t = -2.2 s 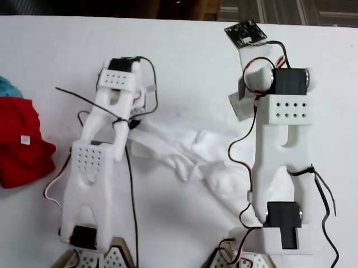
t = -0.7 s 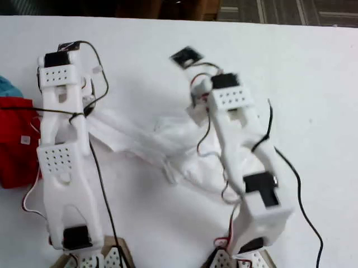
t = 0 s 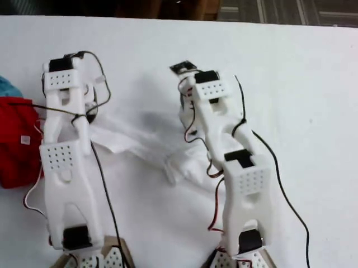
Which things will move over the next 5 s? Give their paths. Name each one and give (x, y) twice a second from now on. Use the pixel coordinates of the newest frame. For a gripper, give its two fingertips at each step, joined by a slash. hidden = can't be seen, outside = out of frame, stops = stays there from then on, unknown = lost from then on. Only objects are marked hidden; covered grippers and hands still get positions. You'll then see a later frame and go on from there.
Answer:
white printed T-shirt: (171, 150) (170, 146) (163, 112) (158, 116) (157, 117) (157, 118) (159, 112) (164, 102) (175, 118) (183, 147) (175, 147)
left gripper: (84, 123)/(88, 123) (82, 113)/(85, 113) (79, 82)/(83, 82) (81, 84)/(84, 84) (81, 85)/(85, 85) (82, 87)/(86, 87) (79, 80)/(83, 80) (74, 55)/(78, 55) (46, 68)/(52, 69) (15, 107)/(22, 109) (37, 85)/(44, 87)
right gripper: (190, 135)/(198, 133) (197, 121)/(201, 119) (204, 87)/(209, 85) (193, 102)/(207, 99) (190, 113)/(201, 110) (186, 124)/(195, 121) (197, 96)/(202, 95) (218, 63)/(224, 61) (275, 75)/(285, 72) (331, 108)/(346, 104) (303, 83)/(314, 79)

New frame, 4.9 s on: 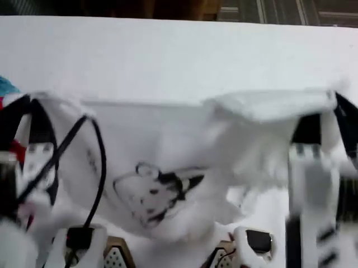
white printed T-shirt: (178, 155) (166, 125) (166, 114) (165, 122) (160, 142) (160, 156) (158, 157) (157, 158) (157, 160) (162, 162) (167, 158)
left gripper: (27, 95)/(34, 99) (66, 56)/(72, 56) (83, 39)/(88, 39) (86, 62)/(91, 62) (73, 102)/(77, 102) (72, 141)/(76, 142) (74, 158)/(78, 160) (71, 153)/(82, 156) (65, 145)/(89, 151) (72, 116)/(91, 114) (83, 114)/(93, 113)
right gripper: (324, 96)/(336, 92) (245, 46)/(252, 44) (232, 37)/(237, 36) (221, 53)/(226, 51) (209, 86)/(214, 84) (214, 144)/(219, 142) (204, 189)/(208, 186) (201, 196)/(205, 192) (199, 200)/(204, 196) (213, 152)/(218, 149) (221, 137)/(226, 135)

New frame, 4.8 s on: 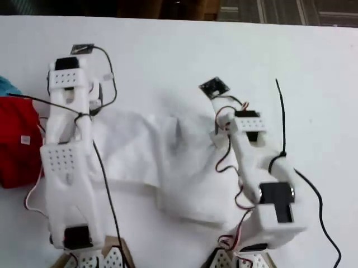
white printed T-shirt: (165, 161) (170, 152) (163, 152) (162, 152) (161, 152) (160, 152) (159, 152) (159, 152) (158, 152) (156, 151) (154, 150)
left gripper: (80, 118)/(92, 116) (88, 107)/(95, 107) (78, 106)/(85, 106) (73, 125)/(83, 124) (68, 143)/(81, 143) (64, 156)/(75, 155) (64, 160)/(71, 159) (66, 163)/(77, 162) (67, 161)/(76, 160) (63, 154)/(70, 153) (60, 146)/(65, 145)
right gripper: (216, 145)/(222, 142) (229, 122)/(234, 120) (228, 130)/(235, 128) (233, 130)/(241, 128) (238, 131)/(246, 128) (241, 137)/(250, 133) (242, 152)/(250, 148) (242, 168)/(250, 164) (242, 178)/(250, 175) stops

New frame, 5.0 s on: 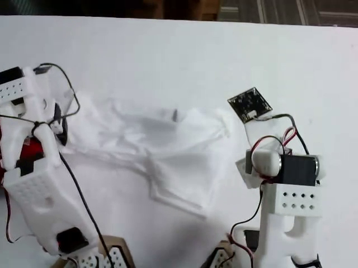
left gripper: (60, 146)/(65, 145) (58, 129)/(64, 130) (78, 109)/(86, 109) (81, 114)/(87, 113) (81, 113)/(86, 112) (78, 105)/(83, 104) (87, 109)/(92, 108) (84, 109)/(89, 108) (66, 99)/(74, 98) (53, 119)/(60, 118) (40, 140)/(47, 138)
right gripper: (242, 180)/(251, 176) (242, 169)/(251, 166) (240, 131)/(249, 130) (228, 123)/(237, 122) (227, 114)/(236, 112) (220, 95)/(230, 94) (186, 111)/(197, 109) (206, 111)/(216, 109) (189, 107)/(199, 103) (174, 133)/(184, 129) (160, 160)/(170, 155)

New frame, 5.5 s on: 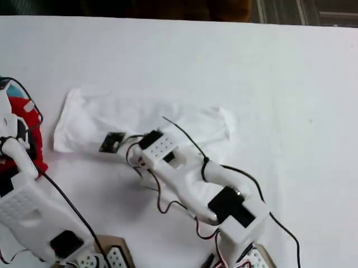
left gripper: (27, 160)/(34, 159) (27, 160)/(34, 159) (27, 160)/(34, 159) (25, 157)/(31, 155) (22, 153)/(28, 151) (41, 135)/(52, 133) (65, 122)/(77, 120) (68, 122)/(79, 120) (64, 121)/(76, 118) (53, 119)/(64, 117) (59, 150)/(72, 148)
right gripper: (145, 187)/(156, 181) (143, 187)/(152, 181) (139, 191)/(147, 185) (140, 199)/(150, 193) (144, 199)/(154, 193) (183, 146)/(192, 141) (206, 121)/(212, 119) (210, 112)/(216, 111) (215, 107)/(223, 104) (216, 94)/(227, 92) (163, 145)/(173, 141)

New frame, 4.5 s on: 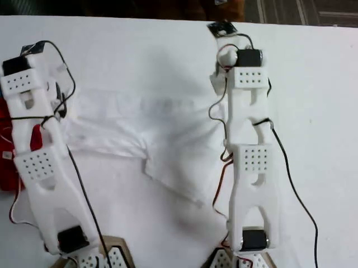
left gripper: (53, 119)/(64, 117) (59, 150)/(72, 148) (54, 157)/(66, 154) (49, 163)/(60, 160) (56, 152)/(69, 150) (66, 137)/(80, 135) (69, 129)/(84, 127) (64, 132)/(79, 130) (62, 152)/(77, 152) (58, 175)/(70, 176) (56, 189)/(66, 189)
right gripper: (216, 94)/(227, 92) (163, 145)/(173, 141) (165, 149)/(174, 145) (167, 154)/(175, 149) (185, 141)/(192, 137) (206, 124)/(212, 121) (221, 112)/(227, 110) (220, 118)/(229, 115) (194, 137)/(203, 133) (184, 182)/(193, 176) (176, 209)/(185, 203)

